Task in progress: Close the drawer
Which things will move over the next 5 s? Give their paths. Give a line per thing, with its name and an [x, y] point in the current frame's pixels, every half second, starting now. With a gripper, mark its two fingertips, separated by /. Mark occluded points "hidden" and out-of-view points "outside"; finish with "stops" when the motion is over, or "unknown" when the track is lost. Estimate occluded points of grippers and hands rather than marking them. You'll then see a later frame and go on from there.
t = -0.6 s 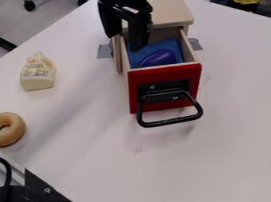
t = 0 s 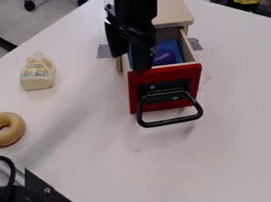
red wooden drawer with black handle: [160, 76] [160, 76] [160, 76] [160, 76] [160, 76] [160, 76] [160, 73] [158, 64] [157, 60] [154, 52] [151, 43]
purple toy eggplant: [157, 60] [157, 60] [157, 60] [157, 60] [157, 60] [157, 60] [156, 57] [155, 49] [153, 46] hidden hidden
blue cloth: [154, 57] [154, 57] [154, 57] [154, 57] [154, 57] [154, 57] [154, 54] [152, 46] [151, 42] hidden hidden
black robot gripper: [117, 56]/[141, 73] [133, 73]/[155, 89] [149, 91]/[168, 106] [153, 99]/[174, 115] [151, 101]/[175, 119] [148, 103]/[176, 122] [149, 98]/[177, 117] [156, 84]/[178, 98] [153, 81]/[173, 96] [149, 72]/[168, 89] [147, 59]/[163, 76]

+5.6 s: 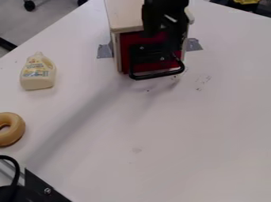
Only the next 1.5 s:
black robot gripper: [149, 37]/[171, 55] [139, 23]/[168, 38] [137, 19]/[169, 32] [137, 19]/[170, 31]

